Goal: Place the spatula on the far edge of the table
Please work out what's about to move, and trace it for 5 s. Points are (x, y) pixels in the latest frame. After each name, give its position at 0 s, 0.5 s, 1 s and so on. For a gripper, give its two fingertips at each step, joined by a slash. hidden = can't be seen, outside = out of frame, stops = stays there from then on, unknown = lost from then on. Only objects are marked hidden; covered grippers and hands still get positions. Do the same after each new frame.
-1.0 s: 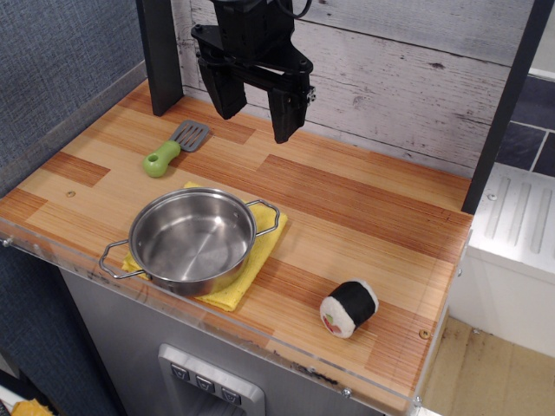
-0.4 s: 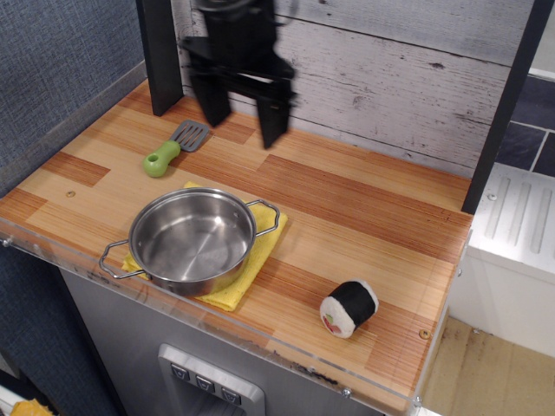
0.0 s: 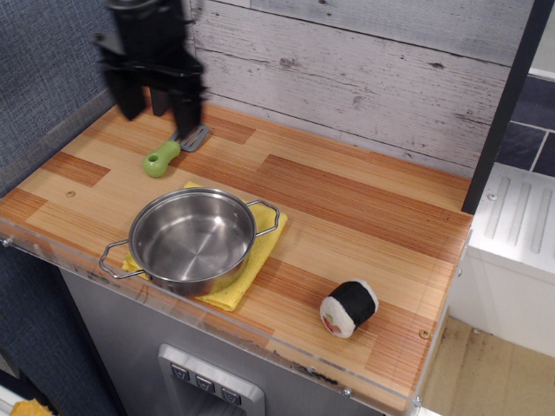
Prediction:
green-handled grey spatula: (176, 147) (176, 147) (176, 147) (190, 123) (204, 99) (319, 125) (377, 176) (377, 200) (375, 213) stops
black robot gripper: (132, 119)/(186, 139) (127, 138)/(177, 155) (139, 155)/(184, 173) (160, 134)/(197, 149) (180, 114)/(211, 124) (300, 140)/(333, 151) (357, 192)/(392, 201) (356, 217)/(399, 230) (352, 231)/(407, 250) (284, 161)/(346, 175) (201, 116)/(260, 128)

